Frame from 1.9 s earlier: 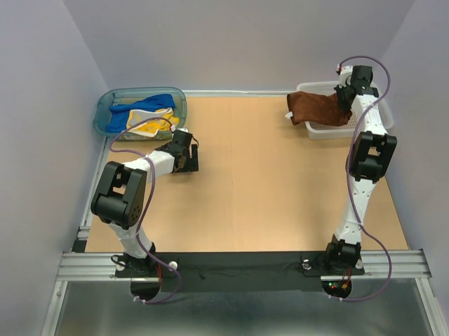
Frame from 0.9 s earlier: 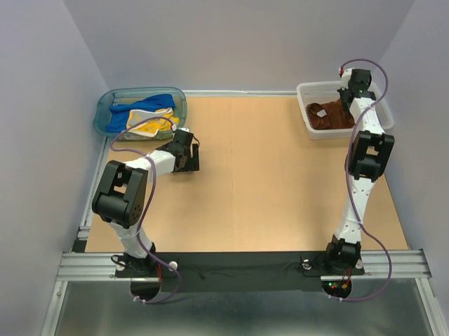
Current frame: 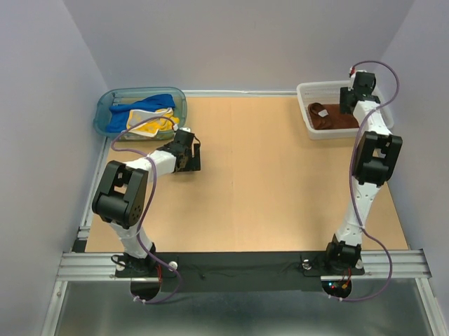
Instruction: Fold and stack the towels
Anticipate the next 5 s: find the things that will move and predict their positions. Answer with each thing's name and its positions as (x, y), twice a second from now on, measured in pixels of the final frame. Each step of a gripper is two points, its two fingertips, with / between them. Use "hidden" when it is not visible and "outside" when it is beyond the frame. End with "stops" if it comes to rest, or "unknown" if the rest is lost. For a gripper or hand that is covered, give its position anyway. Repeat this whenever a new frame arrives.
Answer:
robot's right gripper: (345, 109)/(358, 108) (318, 107)/(331, 110) (312, 113)/(324, 117) (305, 111)/(312, 114) (318, 102)/(327, 104) (333, 107)/(337, 107) (329, 111)/(332, 111) (318, 113)/(321, 113) (308, 110)/(310, 111) (313, 107)/(321, 109) (328, 108)/(335, 109)

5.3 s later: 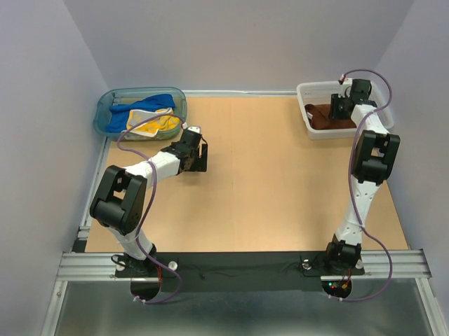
robot's left gripper: (181, 165)/(201, 167) (182, 166)/(202, 167) (182, 166)/(202, 168) (182, 166)/(203, 168) (183, 166)/(203, 168) (183, 166)/(203, 168) (183, 166)/(204, 168) (183, 154)/(204, 155) (182, 155)/(203, 155) (180, 155)/(202, 155) (159, 127)/(186, 122)
robot's right gripper: (328, 116)/(336, 115) (320, 121)/(328, 120) (314, 118)/(321, 117) (307, 117)/(314, 116) (304, 113)/(310, 112) (311, 107)/(320, 106) (335, 106)/(343, 109) (334, 118)/(342, 120) (339, 118)/(348, 120) (337, 112)/(350, 115) (349, 87)/(372, 94)

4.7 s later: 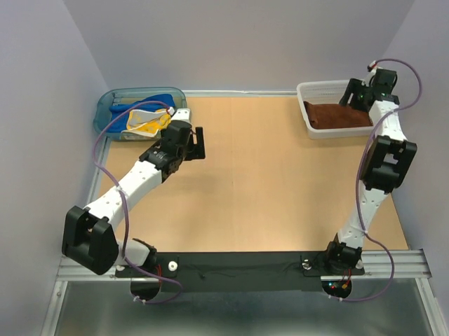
yellow and grey patterned towel: (152, 122) (152, 122) (152, 122) (152, 122) (152, 122) (152, 123) (152, 123) (152, 107) (175, 61) (227, 157) (232, 198)
robot's left gripper: (178, 149)/(201, 148) (149, 118)/(176, 110) (123, 112)/(142, 100) (132, 126)/(149, 117) (145, 130)/(145, 130) (142, 121)/(156, 114) (159, 131)/(170, 128) (154, 105)/(154, 105) (155, 22)/(156, 22) (225, 154)/(230, 154) (208, 189)/(227, 190)
robot's right gripper: (339, 101)/(355, 105) (349, 99)/(371, 109) (320, 121)/(342, 129) (315, 125)/(339, 129) (317, 124)/(342, 127) (318, 124)/(343, 127) (317, 125)/(342, 128) (316, 125)/(341, 128) (314, 125)/(339, 128) (304, 130)/(328, 129) (268, 166)/(285, 163)

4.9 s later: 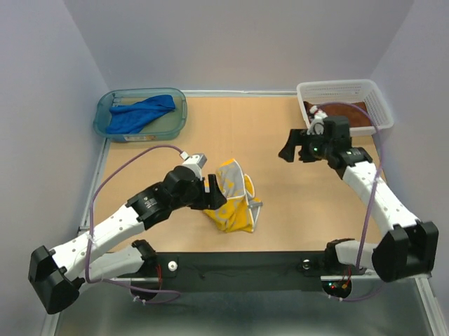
yellow and grey patterned towel: (232, 198) (231, 199) (231, 200) (231, 200) (233, 199) (248, 188) (255, 183) (255, 183) (255, 183) (253, 144) (252, 117)
robot's left gripper: (208, 197)/(226, 199) (213, 181)/(232, 181) (226, 156)/(242, 155) (225, 164)/(235, 164) (224, 165)/(224, 165) (203, 170)/(210, 169) (232, 140)/(248, 137) (241, 148)/(254, 146) (251, 146)/(255, 145) (237, 112)/(237, 112) (215, 71)/(215, 71)
robot's right gripper: (278, 153)/(297, 152) (257, 183)/(269, 181) (251, 180)/(258, 180) (246, 181)/(252, 181) (256, 176)/(256, 176) (275, 159)/(275, 159) (277, 168)/(277, 168) (277, 168)/(277, 168) (277, 168)/(277, 168) (282, 141)/(282, 141) (304, 79)/(304, 79)

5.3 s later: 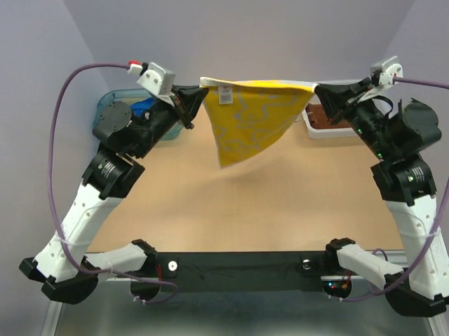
yellow and grey patterned towel: (253, 116) (257, 158) (248, 155) (246, 159) (247, 166) (247, 172) (247, 176) stops
robot's left gripper: (205, 85)/(205, 85) (207, 100)/(207, 100) (210, 110)/(210, 110) (210, 112)/(210, 112) (212, 137)/(212, 137) (212, 151)/(212, 151) (215, 166)/(215, 166) (215, 171)/(216, 171) (205, 187)/(222, 187) (202, 172)/(218, 170) (208, 161)/(216, 159)
robot's right gripper: (320, 82)/(320, 82) (292, 87)/(292, 87) (275, 109)/(275, 109) (275, 111)/(275, 111) (277, 132)/(277, 132) (279, 143)/(279, 143) (280, 153)/(280, 153) (280, 156)/(280, 156) (279, 170)/(283, 171) (275, 167)/(282, 168) (274, 153)/(279, 153)

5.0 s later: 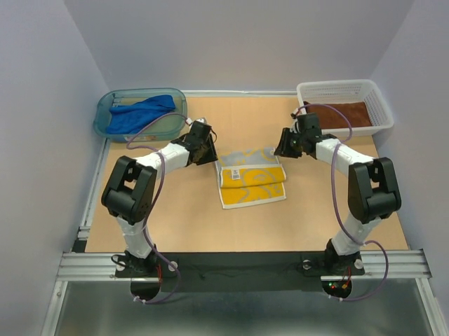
robot's left gripper: (208, 160)/(216, 158) (205, 149)/(208, 148) (192, 151)/(209, 148) (202, 155)/(219, 156) (216, 164)/(230, 166) (219, 168)/(230, 169) (224, 169)/(227, 169) (228, 170)/(231, 171) (233, 190)/(235, 191) (233, 204)/(235, 207) (228, 208)/(231, 211)
robot's right gripper: (274, 152)/(279, 153) (271, 151)/(273, 151) (273, 155)/(280, 157) (275, 160)/(282, 160) (276, 160)/(283, 160) (276, 160)/(283, 160) (276, 160)/(282, 160) (277, 159)/(283, 159) (283, 147)/(291, 147) (284, 152)/(292, 153) (280, 161)/(288, 162)

